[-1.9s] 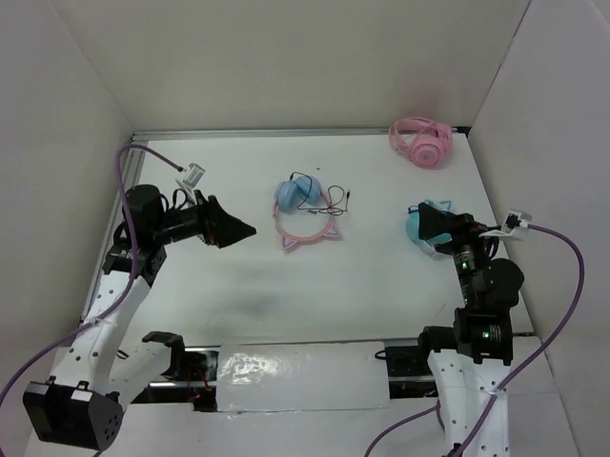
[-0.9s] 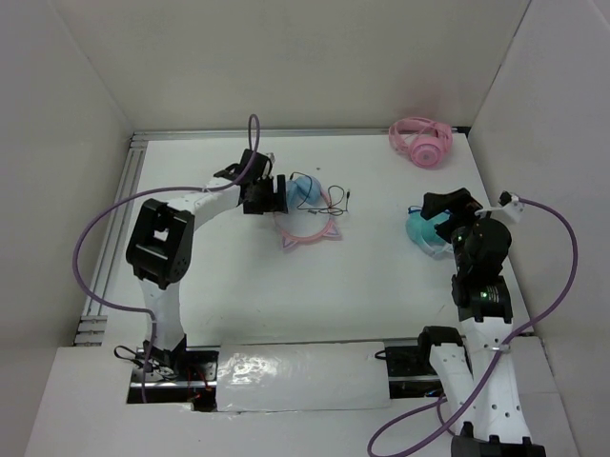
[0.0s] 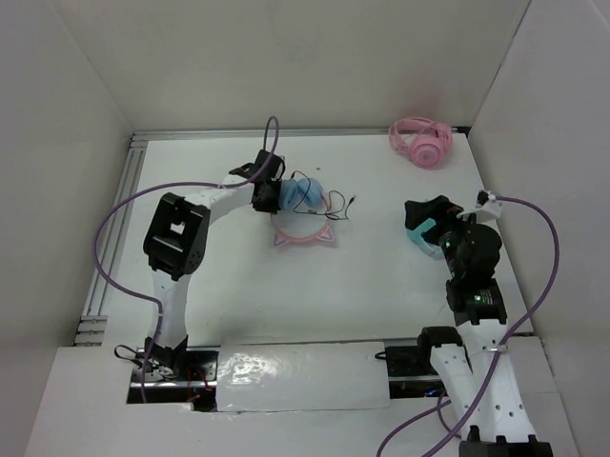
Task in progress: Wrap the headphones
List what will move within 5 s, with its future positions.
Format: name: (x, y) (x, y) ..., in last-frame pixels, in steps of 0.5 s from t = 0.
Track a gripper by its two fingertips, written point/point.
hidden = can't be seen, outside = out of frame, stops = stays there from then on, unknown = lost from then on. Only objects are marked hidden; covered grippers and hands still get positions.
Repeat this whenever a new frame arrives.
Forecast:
blue and pink cat-ear headphones: (303, 211) (299, 183) (287, 200) (284, 195) (278, 192) (258, 179) (259, 180) (268, 179) (272, 181) (268, 176) (265, 186)
robot's left gripper: (272, 211)/(275, 212) (268, 165)/(272, 166) (251, 192)/(255, 193) (252, 187)/(255, 188) (248, 184)/(252, 185) (220, 178)/(225, 178) (222, 178)/(226, 179) (236, 173)/(240, 173) (245, 176)/(249, 177) (232, 176)/(236, 176) (223, 200)/(227, 199)
robot's right gripper: (406, 202)/(433, 213) (323, 241)/(351, 225) (334, 234)/(365, 219) (329, 233)/(358, 221) (317, 170)/(334, 170) (431, 170)/(442, 186) (377, 171)/(402, 182) (303, 229)/(323, 214) (270, 203)/(282, 190) (320, 199)/(320, 199) (341, 210)/(341, 210)

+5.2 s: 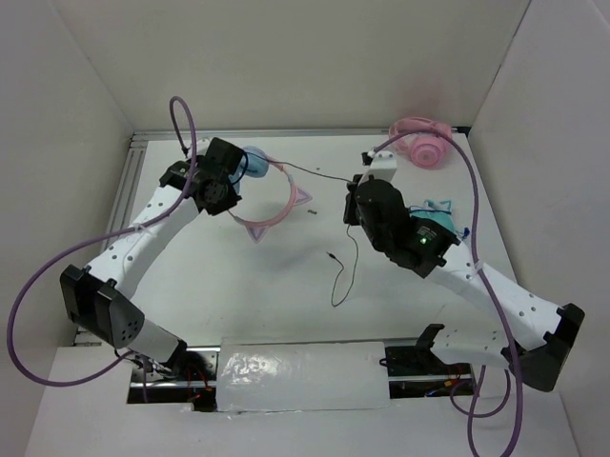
blue and pink cat-ear headphones: (264, 189) (267, 185) (266, 186) (265, 166) (267, 172) (262, 171) (261, 183) (267, 184) (271, 172) (270, 155) (266, 148)
robot's left gripper: (224, 205)/(227, 204) (231, 203)/(235, 201) (235, 194)/(239, 193) (234, 178)/(237, 176) (231, 194)/(234, 191) (230, 184)/(234, 183) (223, 201)/(226, 199) (229, 201)/(233, 199) (245, 202)/(248, 199) (247, 181)/(250, 178) (247, 178)/(250, 175)
robot's right gripper: (349, 196)/(349, 196) (338, 184)/(338, 184) (348, 197)/(348, 197) (311, 242)/(311, 242) (315, 243)/(315, 243) (340, 234)/(340, 234) (359, 207)/(359, 207) (290, 227)/(290, 227) (243, 248)/(249, 242) (248, 272)/(256, 260) (245, 266)/(266, 246)

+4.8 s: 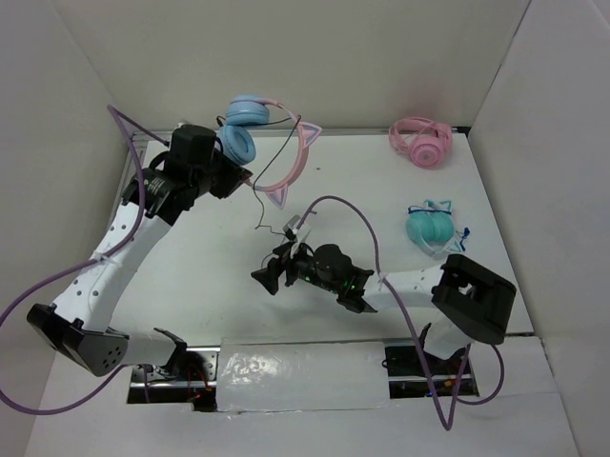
blue and pink cat-ear headphones: (267, 148) (266, 149) (265, 152) (261, 155) (266, 152) (267, 153) (264, 152) (266, 151) (268, 152) (272, 170) (277, 202)
robot's left gripper: (247, 176)/(249, 173) (246, 176)/(249, 173) (243, 174)/(246, 171) (239, 175)/(242, 173) (244, 171)/(247, 169) (245, 171)/(248, 169) (242, 170)/(245, 168) (246, 168)/(249, 166) (248, 170)/(251, 168) (246, 175)/(249, 173) (258, 216)/(261, 215)
robot's right gripper: (252, 272)/(272, 250) (245, 264)/(268, 246) (254, 272)/(276, 250) (259, 236)/(283, 223) (255, 266)/(275, 244) (250, 276)/(269, 251) (280, 262)/(306, 245) (275, 293)/(295, 268) (255, 286)/(271, 264) (295, 239)/(295, 239) (325, 200)/(325, 200)

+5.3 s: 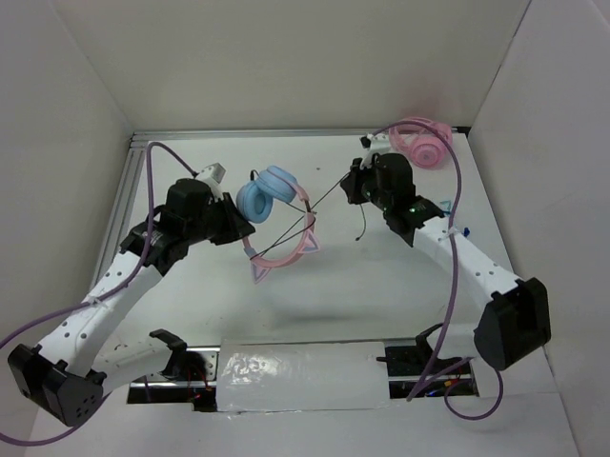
blue and pink cat-ear headphones: (276, 220) (277, 218) (279, 208) (283, 193) (282, 182) (279, 178) (280, 181) (284, 190) (296, 202) (304, 178) (310, 159)
robot's left gripper: (250, 229)/(253, 229) (243, 235)/(247, 234) (249, 220)/(252, 219) (257, 214)/(260, 212) (257, 210)/(260, 207) (255, 203)/(258, 201) (255, 202)/(257, 199) (261, 205)/(264, 204) (268, 213)/(271, 213) (281, 185)/(284, 186) (284, 169)/(287, 169)
robot's right gripper: (343, 182)/(343, 182) (329, 201)/(329, 201) (281, 230)/(281, 230) (256, 242)/(260, 239) (247, 246)/(253, 242) (250, 245)/(254, 243) (271, 257)/(274, 256) (284, 246)/(284, 245) (316, 238)/(317, 237) (327, 206)/(327, 206) (332, 193)/(332, 193)

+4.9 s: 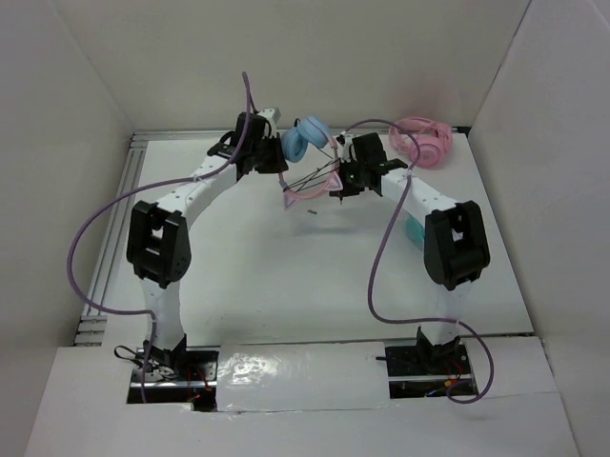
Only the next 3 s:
blue and pink cat-ear headphones: (310, 160) (312, 156) (309, 175) (307, 180) stops
robot's left gripper: (283, 168)/(286, 168) (285, 168)/(288, 167) (283, 186)/(286, 186) (274, 185)/(287, 184) (263, 176)/(290, 175) (224, 175)/(256, 170) (210, 264)/(237, 254)
robot's right gripper: (331, 194)/(331, 194) (329, 187)/(332, 188) (332, 181)/(335, 183) (330, 183)/(332, 183) (340, 165)/(346, 168) (380, 148)/(410, 157) (413, 215)/(440, 225)

